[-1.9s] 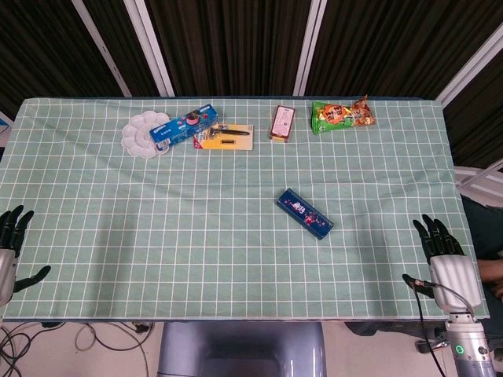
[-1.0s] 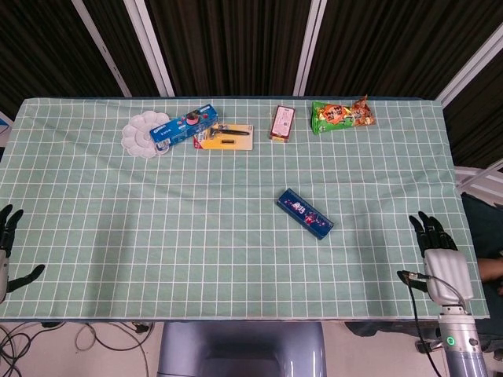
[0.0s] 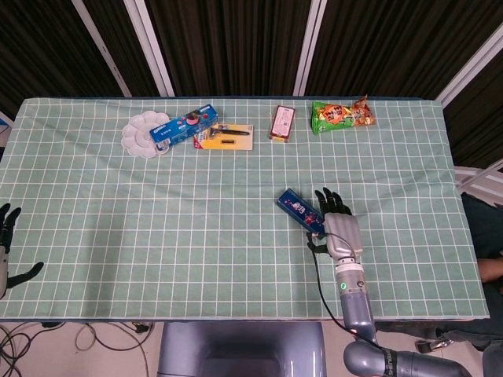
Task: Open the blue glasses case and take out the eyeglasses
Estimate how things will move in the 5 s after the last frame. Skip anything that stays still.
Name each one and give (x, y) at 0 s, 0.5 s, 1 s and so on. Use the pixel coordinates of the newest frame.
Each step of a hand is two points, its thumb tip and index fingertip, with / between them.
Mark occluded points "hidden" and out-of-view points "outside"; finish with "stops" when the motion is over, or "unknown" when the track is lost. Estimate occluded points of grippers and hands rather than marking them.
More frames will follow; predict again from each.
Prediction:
right robot hand: (308, 234)/(317, 191) (304, 227)/(313, 186) (313, 229)/(319, 182) (323, 221)/(332, 174) (323, 219)/(333, 171) (306, 219)/(311, 177) (303, 220)/(299, 182) (303, 221)/(297, 186) (303, 221)/(297, 189) stops

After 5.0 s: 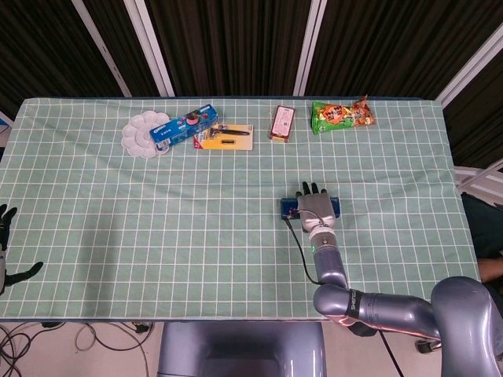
blue glasses case: (310, 208) (310, 208) (310, 208) (309, 207) (308, 202) (306, 196) (306, 196) (306, 196) (299, 204) (303, 216) (321, 224)
wire-framed eyeglasses: hidden hidden hidden hidden (309, 207) (309, 207) (309, 207) (309, 207) (308, 213) (317, 218) (334, 218)
right robot hand: (304, 220)/(298, 193) (305, 218)/(299, 193) (303, 218)/(297, 194) (301, 210)/(296, 188) (296, 194)/(292, 169) (296, 205)/(289, 171) (306, 226)/(302, 192) (298, 236)/(293, 205) (295, 247)/(292, 221) (313, 255)/(305, 239) (342, 250)/(340, 235)

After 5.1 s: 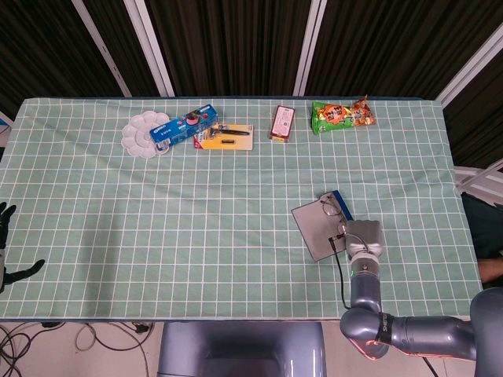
blue glasses case: (325, 225) (339, 225) (345, 225) (345, 225) (345, 225) (344, 227) (341, 233) stops
wire-framed eyeglasses: (337, 218) (346, 214) (348, 214) (348, 214) (348, 214) (346, 216) (339, 221) stops
right robot hand: (349, 248)/(347, 232) (363, 234)/(362, 218) (357, 223)/(363, 201) (346, 216)/(356, 184) (340, 215)/(350, 185) (333, 221)/(341, 195) (323, 230)/(325, 201) (326, 220)/(327, 191) (332, 216)/(333, 196) (340, 215)/(342, 199) (345, 216)/(346, 202)

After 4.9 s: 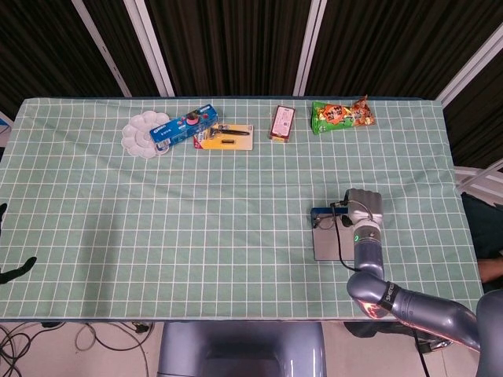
blue glasses case: (341, 233) (341, 233) (341, 233) (340, 234) (333, 235) (316, 235) (293, 233) (269, 232) (252, 225) (244, 223) (239, 219)
wire-framed eyeglasses: (339, 221) (339, 221) (339, 221) (338, 222) (330, 222) (314, 222) (290, 220) (265, 219) (249, 212) (241, 209) (239, 206)
right robot hand: (344, 216)/(346, 201) (346, 216)/(347, 204) (347, 216)/(348, 206) (346, 216)/(347, 206) (338, 216)/(339, 206) (321, 215)/(322, 205) (297, 213)/(297, 203) (272, 211)/(272, 201) (256, 206)/(255, 195) (249, 202)/(249, 192) (245, 199)/(245, 190)

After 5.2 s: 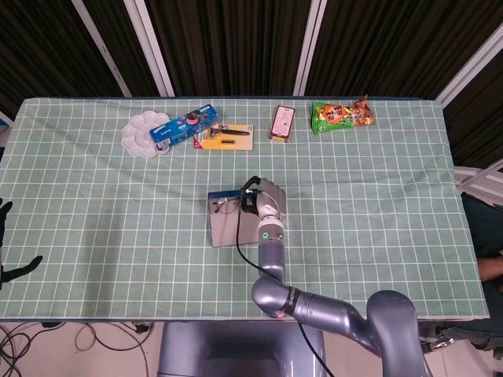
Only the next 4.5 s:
blue glasses case: (238, 218) (237, 215) (236, 211) (236, 209) (236, 210) (236, 211) (238, 208) stops
wire-framed eyeglasses: (239, 204) (240, 202) (239, 199) (240, 199) (242, 216) (253, 254) stops
right robot hand: (244, 198)/(244, 188) (244, 196)/(244, 186) (244, 193)/(243, 183) (244, 192)/(243, 181) (243, 192)/(243, 181) (241, 196)/(243, 180) (238, 204)/(253, 162) (237, 207)/(252, 159) (281, 222)/(285, 171) (365, 265)/(369, 206)

